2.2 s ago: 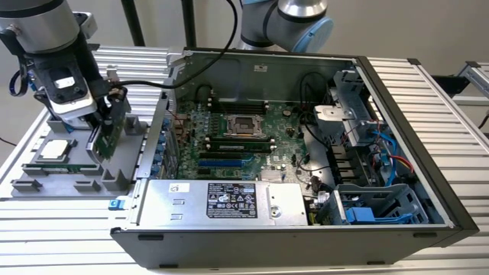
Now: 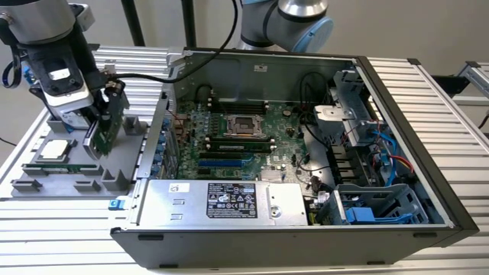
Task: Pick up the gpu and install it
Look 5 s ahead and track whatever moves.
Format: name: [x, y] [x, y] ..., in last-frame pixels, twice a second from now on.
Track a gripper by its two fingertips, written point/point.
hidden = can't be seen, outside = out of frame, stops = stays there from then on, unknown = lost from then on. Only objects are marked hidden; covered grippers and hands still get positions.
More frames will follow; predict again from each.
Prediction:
green graphics card: [106, 122] [105, 120] [104, 119] [104, 119] [104, 118] [103, 117] [103, 116] [102, 115] stops
gripper: [100, 126]/[100, 126] [100, 125]/[100, 125] [99, 124]/[99, 124] [99, 123]/[99, 123] [99, 123]/[99, 123] [98, 122]/[98, 122] [97, 121]/[97, 121] [96, 119]/[96, 119] stops

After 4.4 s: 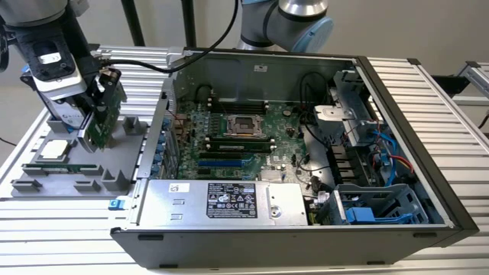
green graphics card: [102, 114] [100, 112] [99, 110] [98, 108] [97, 106] [97, 106] [97, 105] [97, 105] [96, 105] [96, 103] [94, 100]
gripper: [96, 119]/[96, 119] [95, 117]/[95, 117] [94, 115]/[94, 115] [93, 112]/[93, 112] [92, 110]/[92, 110] [92, 110]/[92, 110] [91, 110]/[91, 110] [91, 110]/[91, 110] [91, 109]/[91, 109] [90, 107]/[90, 107] [89, 105]/[89, 105]

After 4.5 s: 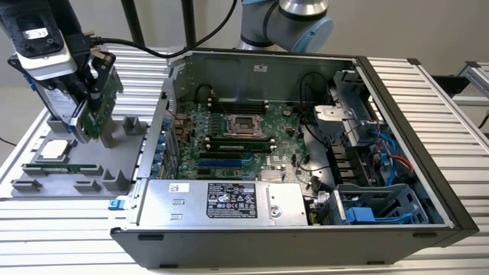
green graphics card: [96, 103] [94, 100] [92, 97] [91, 94] [89, 91] [86, 86] [84, 82] [82, 78] [80, 74] [78, 71] [76, 68]
gripper: [90, 107]/[90, 107] [89, 105]/[89, 105] [87, 101]/[87, 101] [85, 97]/[85, 97] [83, 94]/[83, 94] [81, 89]/[81, 89] [79, 85]/[79, 85] [76, 81]/[76, 81] [75, 78]/[75, 78] [73, 74]/[73, 74] [71, 70]/[71, 70]

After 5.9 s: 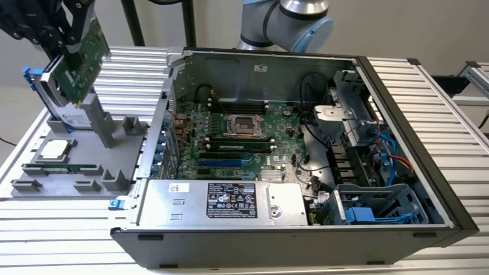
green graphics card: [74, 64] [74, 64] [75, 64] [77, 64] [82, 65] [86, 65] [90, 66] [93, 66] [96, 66] [99, 66] [103, 66]
gripper: [69, 66]/[69, 66] [68, 66]/[68, 66] [69, 66]/[69, 66] [73, 66]/[73, 66] [77, 66]/[77, 66] [82, 66]/[82, 66] [86, 66]/[86, 66] [89, 66]/[89, 66] [92, 67]/[92, 67] [96, 67]/[96, 67] [100, 67]/[100, 67]

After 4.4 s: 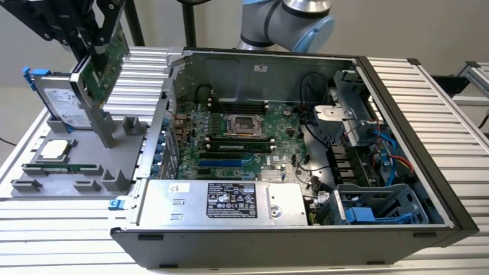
green graphics card: [99, 66] [102, 66] [106, 66] [110, 66] [113, 66] [117, 66] [121, 66] [125, 66] [130, 67] [134, 67] [138, 67]
gripper: [95, 67]/[95, 67] [99, 67]/[99, 67] [103, 67]/[103, 67] [107, 67]/[107, 67] [111, 67]/[111, 67] [115, 67]/[115, 67] [118, 68]/[118, 68] [123, 68]/[123, 68] [127, 68]/[127, 68] [131, 68]/[131, 68] [136, 68]/[136, 68]

